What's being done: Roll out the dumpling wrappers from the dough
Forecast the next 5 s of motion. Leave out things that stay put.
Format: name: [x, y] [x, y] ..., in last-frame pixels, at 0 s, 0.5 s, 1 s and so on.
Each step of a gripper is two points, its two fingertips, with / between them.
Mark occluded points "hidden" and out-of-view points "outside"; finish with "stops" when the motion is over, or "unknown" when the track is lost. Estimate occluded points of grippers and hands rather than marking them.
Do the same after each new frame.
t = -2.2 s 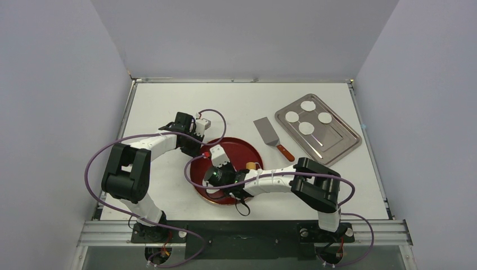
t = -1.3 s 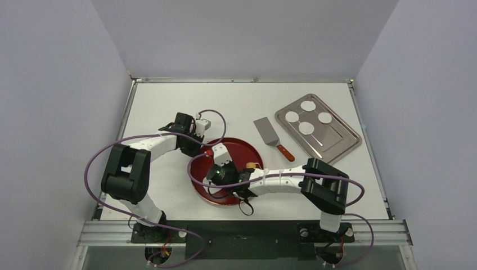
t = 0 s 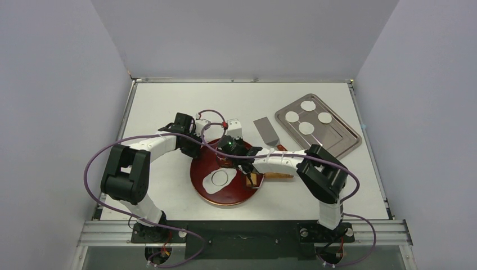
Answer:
metal spatula with wooden handle: [273, 138] [273, 138] [273, 138] [273, 138] [273, 138] [273, 138] [274, 136] [279, 132] [281, 132] [278, 131] [277, 129]
metal ring cutter: [224, 159] [221, 149] stops
right gripper: [218, 155]/[231, 160] [215, 148]/[227, 153] [238, 152]/[251, 156] [262, 155]/[275, 160] [290, 155]/[301, 163] [282, 155]/[291, 149] [283, 154]/[289, 149] [286, 153]/[292, 149] [287, 154]/[293, 150] [284, 153]/[290, 149] [283, 152]/[289, 148]

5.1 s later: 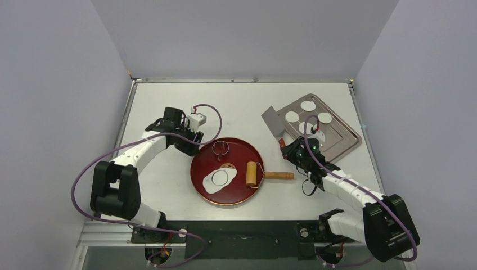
metal spatula with wooden handle: [277, 129] [275, 128] [270, 133] [268, 132] [267, 130] [267, 130] [266, 130] [265, 129] [265, 128] [265, 128] [269, 130]
left gripper: [192, 156]/[198, 151] [193, 153]/[199, 149] [197, 142]/[203, 143] [198, 140]/[204, 142] [199, 141]/[205, 143] [199, 142]/[205, 144] [197, 143]/[203, 146] [196, 145]/[202, 147] [194, 146]/[200, 147] [190, 147]/[197, 148] [188, 146]/[195, 148]
right gripper: [282, 151]/[288, 148] [281, 150]/[287, 146] [277, 153]/[282, 149] [276, 150]/[281, 146] [277, 146]/[282, 141] [282, 153]/[281, 144] [286, 154]/[277, 144] [281, 144]/[268, 140] [277, 140]/[263, 141] [279, 143]/[265, 144] [277, 144]/[269, 146]

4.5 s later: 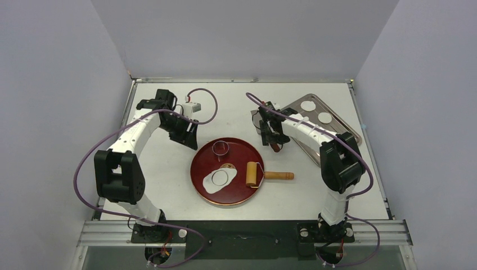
metal spatula with wooden handle: [265, 128] [269, 130] [272, 129] hidden hidden [232, 156] [230, 164] [229, 165] [229, 170] stops
left gripper: [190, 147]/[197, 148] [188, 146]/[195, 148] [188, 146]/[195, 148] [185, 150]/[195, 152] [184, 152]/[195, 153] [183, 153]/[194, 152] [182, 153]/[194, 152] [185, 155]/[197, 154] stops
right gripper: [279, 143]/[265, 145] [277, 144]/[270, 146] [280, 142]/[273, 145] [283, 145]/[276, 148] [259, 154]/[253, 157] [239, 167]/[233, 170] [236, 177]/[229, 178] [234, 179]/[227, 180] [233, 184]/[226, 184] stops

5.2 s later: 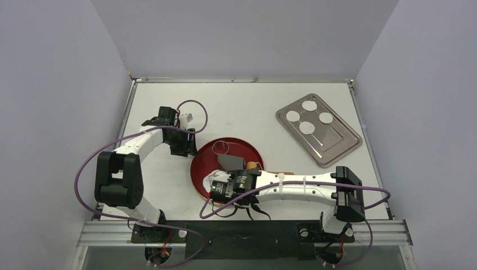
metal spatula with wooden handle: [231, 171] [232, 171] [232, 171] [232, 171] [231, 171] [228, 172] [224, 173] [220, 173] [223, 173] [225, 173] [227, 173]

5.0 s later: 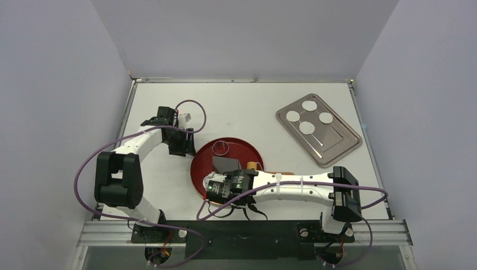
metal spatula with wooden handle: [227, 173] [225, 176] [223, 177] [229, 170] [228, 172] [227, 175] [226, 175] [225, 177] [225, 180] [224, 183] [225, 177]
right gripper: [231, 186]/[224, 187] [229, 190]/[222, 191] [228, 190]/[221, 192] [232, 184]/[225, 185] [231, 186]/[224, 187] [230, 188]/[223, 189] [229, 189]/[223, 190] [229, 190]/[222, 191] [229, 193]/[222, 195] [229, 196]/[222, 198] [231, 190]/[225, 192]

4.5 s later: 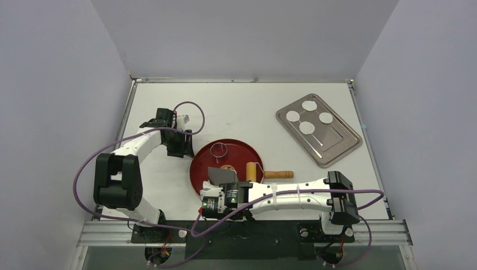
metal spatula with wooden handle: [224, 183] [225, 176] [225, 170] [240, 171] [253, 185] hidden hidden hidden hidden hidden [227, 158]
right gripper: [229, 196]/[222, 198] [232, 189]/[225, 192] [235, 183]/[228, 185] [252, 180]/[246, 185] [266, 192]/[260, 197] [267, 195]/[261, 200] [259, 191]/[253, 195] [251, 187]/[245, 190] [246, 178]/[240, 182] [242, 170]/[235, 173] [235, 171]/[228, 174]

